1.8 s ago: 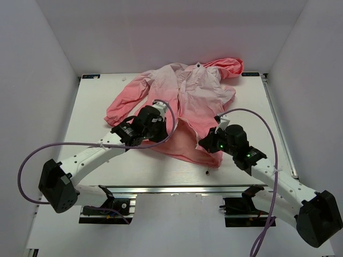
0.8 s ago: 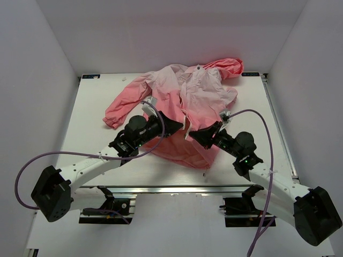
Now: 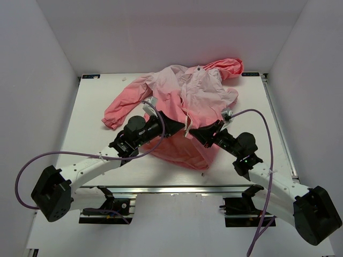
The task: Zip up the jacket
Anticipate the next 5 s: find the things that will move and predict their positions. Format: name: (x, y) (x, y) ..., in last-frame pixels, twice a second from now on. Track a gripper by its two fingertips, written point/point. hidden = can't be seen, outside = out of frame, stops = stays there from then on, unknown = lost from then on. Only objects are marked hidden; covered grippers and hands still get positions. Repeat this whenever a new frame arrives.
robot's left gripper: (184, 124)/(184, 124) (184, 126)/(184, 126) (184, 126)/(185, 126) (185, 127)/(185, 127) (185, 128)/(186, 128) (187, 127)/(187, 128) (188, 128)/(189, 128) (191, 129)/(192, 129) (189, 127)/(189, 127) (189, 129)/(190, 129) (187, 130)/(188, 130)
robot's right gripper: (190, 129)/(190, 129) (190, 129)/(190, 129) (190, 131)/(190, 131) (191, 131)/(191, 131) (192, 131)/(192, 131) (193, 129)/(193, 129) (194, 128)/(194, 128) (195, 128)/(195, 128) (197, 128)/(197, 128) (195, 126)/(195, 126) (194, 124)/(194, 124)

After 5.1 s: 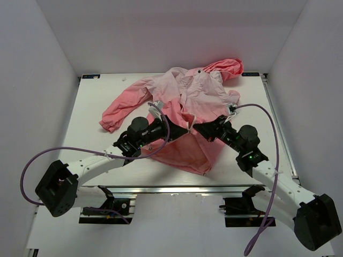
robot's left gripper: (187, 131)/(187, 131) (188, 133)/(188, 133) (193, 141)/(194, 141) (193, 148)/(194, 148) stops
robot's right gripper: (195, 124)/(195, 124) (196, 126)/(196, 126) (199, 134)/(200, 134) (202, 138)/(208, 136) (194, 157)/(201, 152) (191, 155)/(198, 151) (191, 153)/(196, 150) (194, 152)/(196, 150) (196, 150)/(196, 150) stops

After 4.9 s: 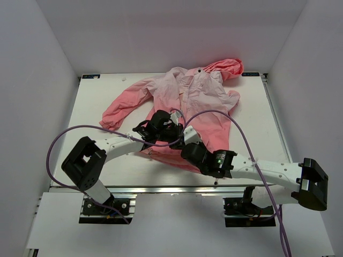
pink ombre hooded jacket: (186, 114) (186, 114) (185, 114) (185, 114) (185, 114) (185, 114) (185, 114) (185, 114) (184, 115) (183, 119) (181, 125)
robot's left gripper: (193, 149)/(194, 149) (191, 148)/(194, 148) (175, 141)/(187, 147) (170, 125)/(179, 142) (178, 125)/(182, 140) (183, 129)/(185, 142) (185, 134)/(185, 134) (180, 136)/(180, 136) (176, 141)/(176, 141) (170, 158)/(170, 158) (158, 168)/(159, 168)
robot's right gripper: (196, 150)/(196, 150) (197, 147)/(197, 147) (190, 142)/(190, 142) (190, 136)/(190, 136) (188, 136)/(188, 136) (188, 136)/(188, 136) (188, 135)/(188, 135) (184, 132)/(184, 132) (191, 107)/(191, 107) (212, 72)/(212, 72) (238, 50)/(238, 50)

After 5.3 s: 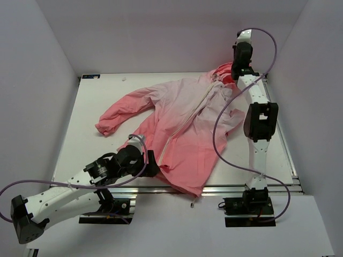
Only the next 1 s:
robot's left gripper: (143, 168)/(159, 169) (130, 135)/(150, 131) (104, 107)/(119, 98)
robot's right gripper: (243, 52)/(247, 52) (228, 57)/(246, 59) (233, 104)/(249, 110)

